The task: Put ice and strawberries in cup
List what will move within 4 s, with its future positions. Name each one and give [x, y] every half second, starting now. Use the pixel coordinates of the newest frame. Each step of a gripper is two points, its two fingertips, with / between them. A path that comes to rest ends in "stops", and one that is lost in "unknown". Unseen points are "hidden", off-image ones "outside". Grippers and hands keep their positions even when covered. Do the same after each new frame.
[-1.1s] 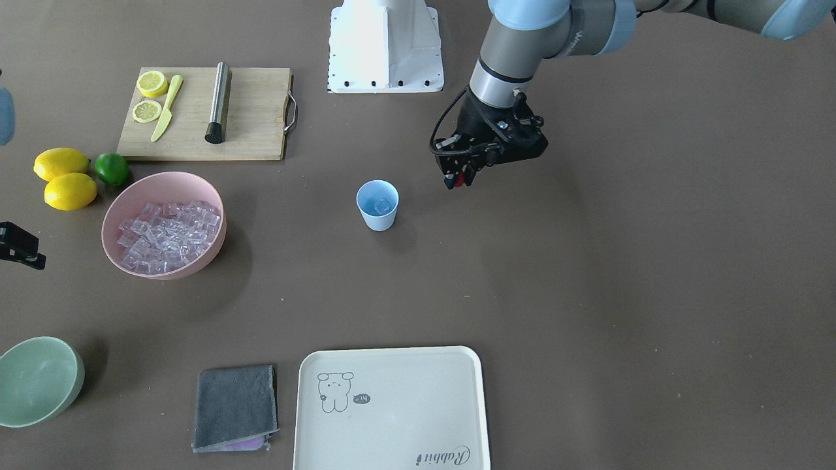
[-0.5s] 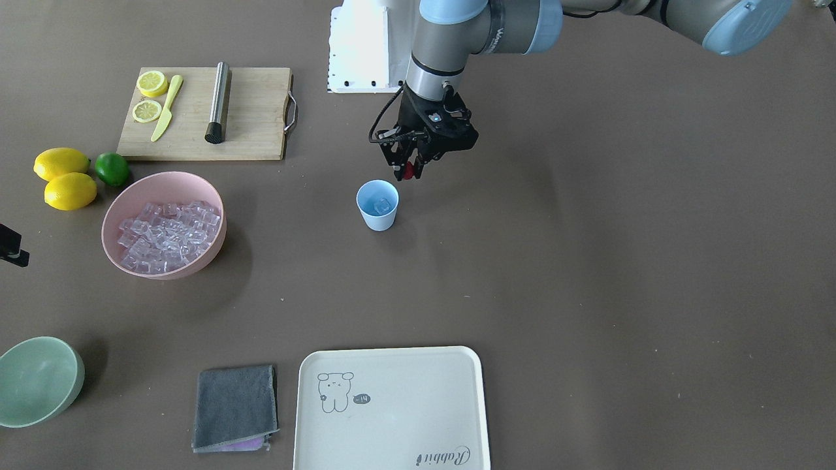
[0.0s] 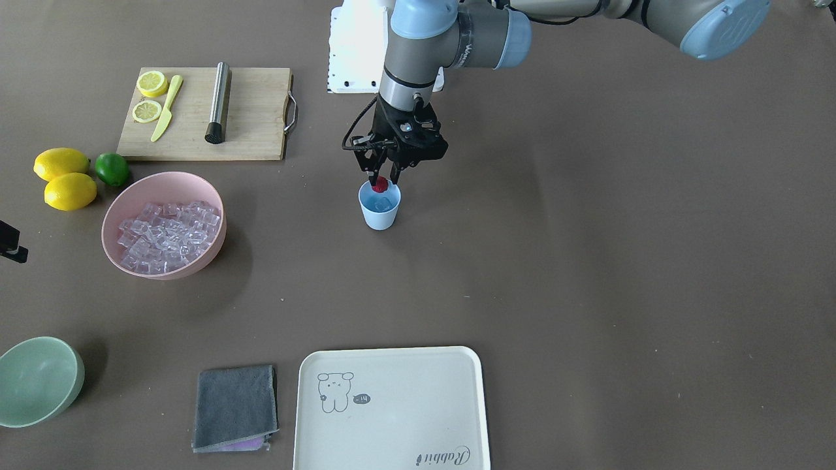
red strawberry: [380, 185] [380, 201] [380, 211] stops
robot's left gripper: [391, 182]/[374, 183] [411, 182]/[367, 186] [514, 195]/[465, 200] [672, 211]/[617, 207] [829, 180]/[772, 171] outside/[824, 163] outside outside outside
robot's right gripper: [25, 256]/outside [24, 255]/outside outside outside outside outside outside outside outside

